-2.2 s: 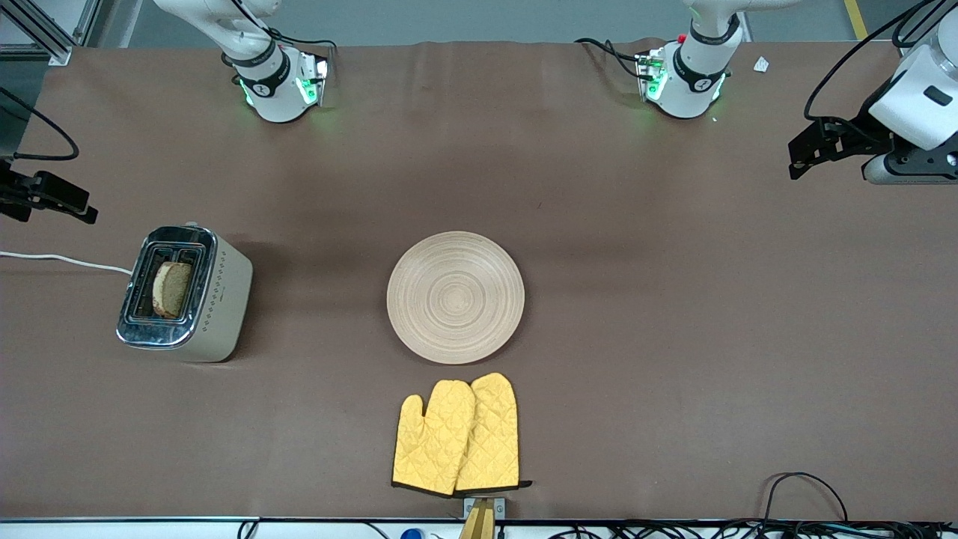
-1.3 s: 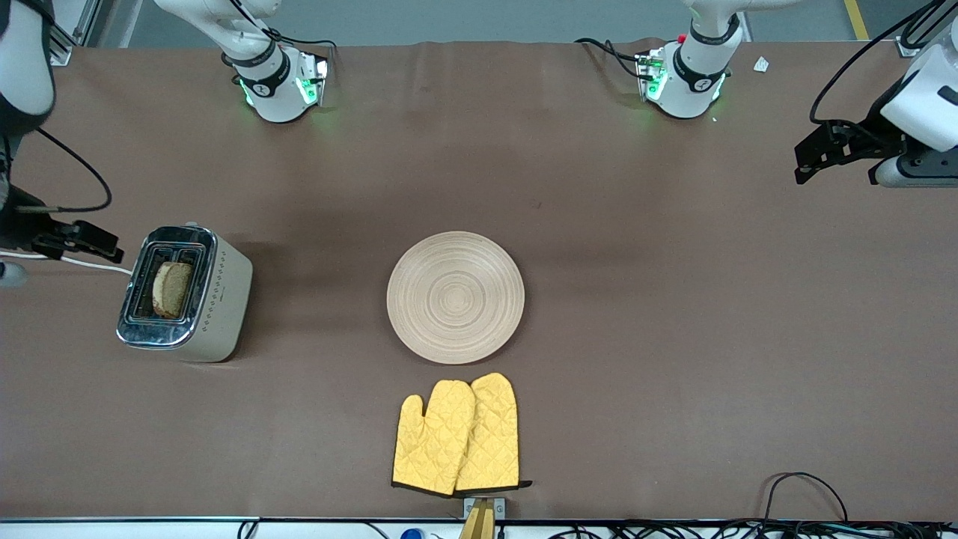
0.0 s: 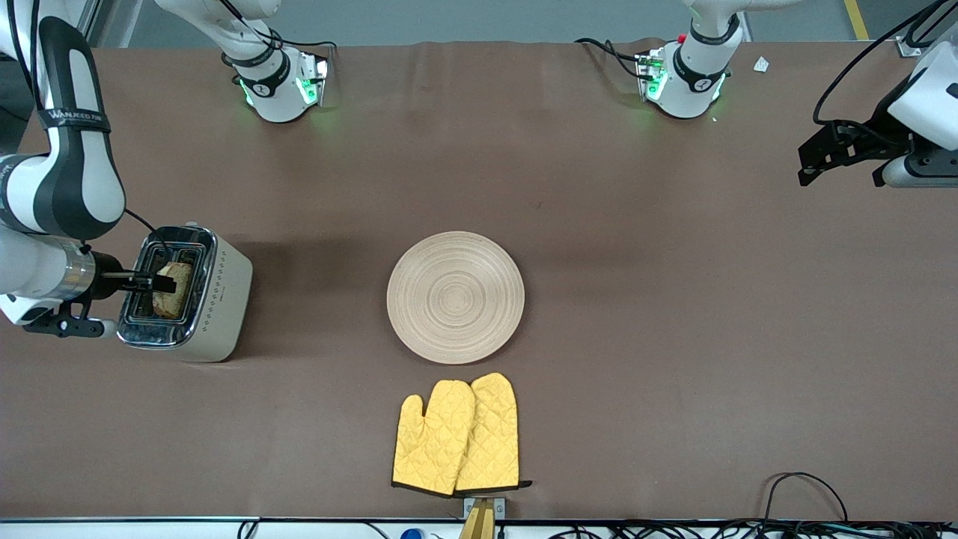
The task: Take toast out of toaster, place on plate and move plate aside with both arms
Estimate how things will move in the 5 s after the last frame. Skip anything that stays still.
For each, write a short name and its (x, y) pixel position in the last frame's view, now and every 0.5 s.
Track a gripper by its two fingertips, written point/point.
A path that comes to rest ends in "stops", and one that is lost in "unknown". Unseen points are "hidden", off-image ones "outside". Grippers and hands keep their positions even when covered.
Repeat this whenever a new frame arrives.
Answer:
slice of toast: (175, 289) (179, 287) (183, 286) (214, 291) (336, 318) (411, 321) (450, 305) (430, 301) (405, 297) (410, 296) (413, 296)
robot's left gripper: (803, 181)/(871, 182) (804, 181)/(872, 182) (804, 181)/(872, 182) (804, 181)/(873, 181) (805, 180)/(873, 181) (805, 180)/(874, 181) (803, 179)/(871, 181) (790, 179)/(856, 182) (713, 203)/(763, 213) (635, 232)/(672, 243) (587, 259)/(612, 267)
robot's right gripper: (135, 284)/(171, 287) (147, 284)/(170, 286) (159, 285)/(162, 286) (195, 271)/(198, 272) (345, 303)/(348, 303) (416, 306)/(418, 307) (432, 292)/(434, 292) (391, 295)/(393, 295) (369, 291)/(383, 290) (375, 282)/(404, 279) (333, 280)/(366, 275)

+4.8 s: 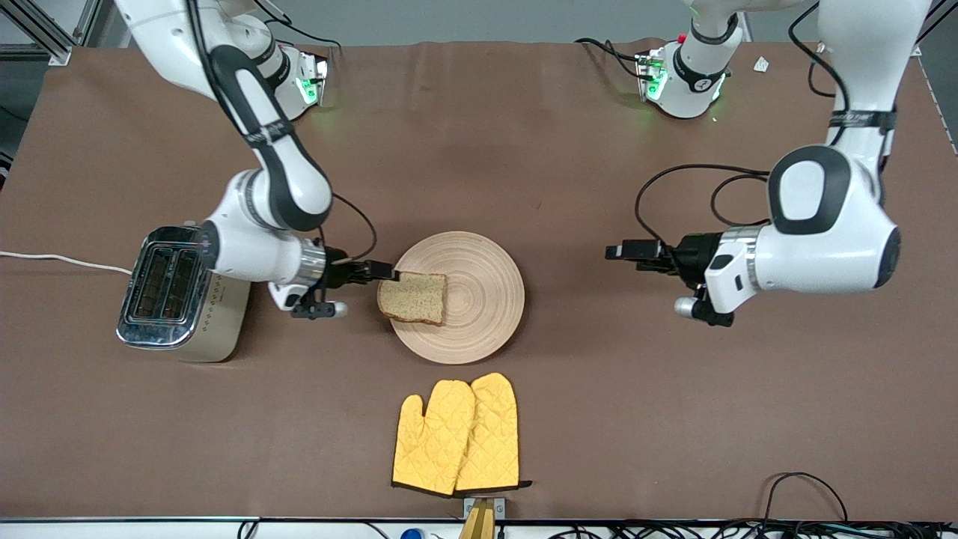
slice of toast: (413, 296) (413, 296) (413, 296) (413, 296) (413, 296) (413, 297) (414, 299) (436, 318) (491, 339) (604, 340) (644, 332)
round wooden plate: (455, 296) (455, 296) (455, 296) (455, 296) (455, 296) (455, 297) (456, 302) (484, 321) (545, 340) (656, 341) (693, 332)
robot's left gripper: (606, 253)/(634, 264) (549, 262)/(568, 271) (533, 267)/(544, 278) (519, 277)/(529, 288) (512, 281)/(522, 291) (507, 281)/(516, 289) (508, 290)/(509, 291) (524, 311)/(525, 312) (605, 327)/(606, 328) (715, 327)/(716, 329) (746, 320)/(746, 321)
robot's right gripper: (366, 280)/(397, 277) (238, 266)/(278, 256) (120, 243)/(176, 237) outside/(59, 207) outside/(54, 209) outside/(53, 191) outside/(69, 191) (8, 185)/(76, 184) (11, 184)/(78, 183) (13, 185)/(81, 183) (21, 184)/(88, 182)

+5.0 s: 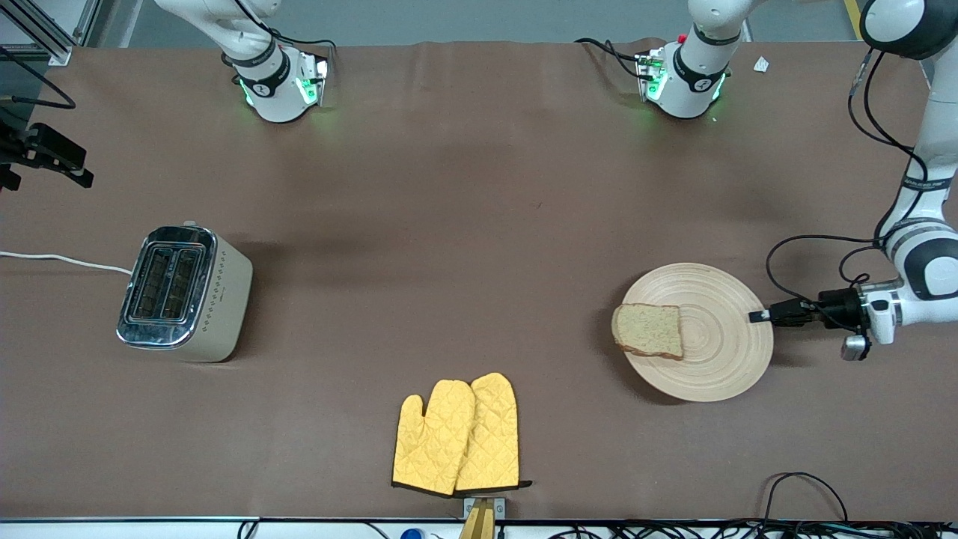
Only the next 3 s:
slice of toast: (648, 331) (664, 320) (664, 320) (671, 319) stops
robot's left gripper: (750, 319)/(750, 320) (761, 307)/(761, 308) (772, 312)/(771, 316) (787, 323)/(792, 326) (774, 313)/(804, 319) (767, 273)/(816, 280) (772, 219)/(839, 224)

